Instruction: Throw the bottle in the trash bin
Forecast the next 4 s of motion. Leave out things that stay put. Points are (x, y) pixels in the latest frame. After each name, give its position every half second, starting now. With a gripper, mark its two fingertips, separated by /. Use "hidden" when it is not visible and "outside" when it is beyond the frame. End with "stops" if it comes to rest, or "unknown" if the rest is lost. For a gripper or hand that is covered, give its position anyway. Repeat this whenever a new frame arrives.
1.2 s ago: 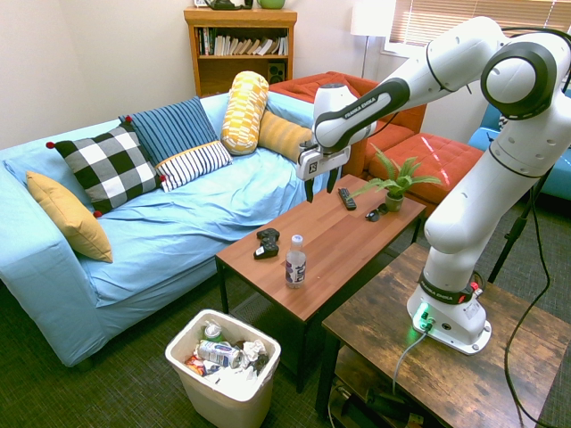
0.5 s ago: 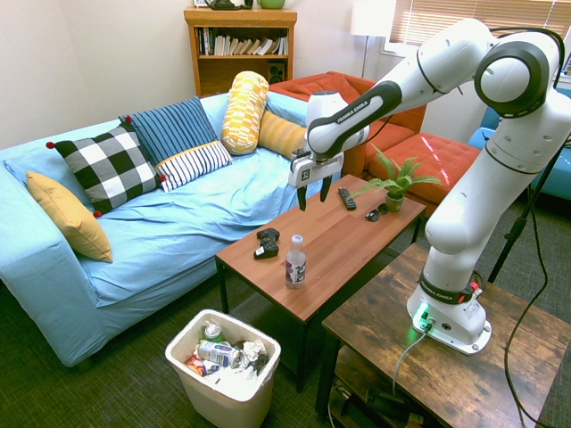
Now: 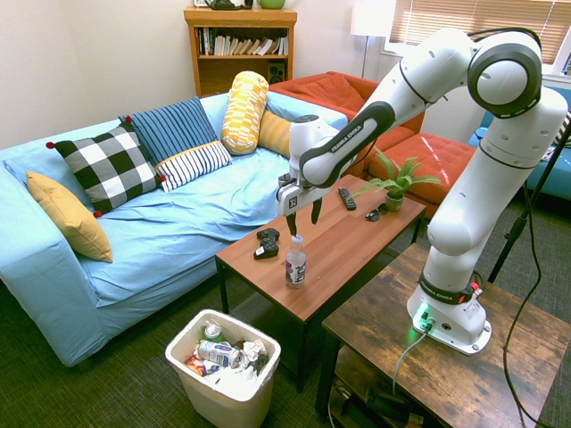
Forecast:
clear plastic bottle: (295, 263) (295, 263) (295, 263) (296, 262) (291, 262) (265, 267) (241, 273) (229, 293) (219, 309)
robot gripper: (294, 235)/(314, 224) (288, 246)/(308, 234) (286, 252)/(304, 240) (290, 251)/(304, 242) (287, 252)/(296, 245) (261, 257)/(271, 250) (237, 265)/(247, 256) (223, 284)/(233, 275) (213, 299)/(223, 289)

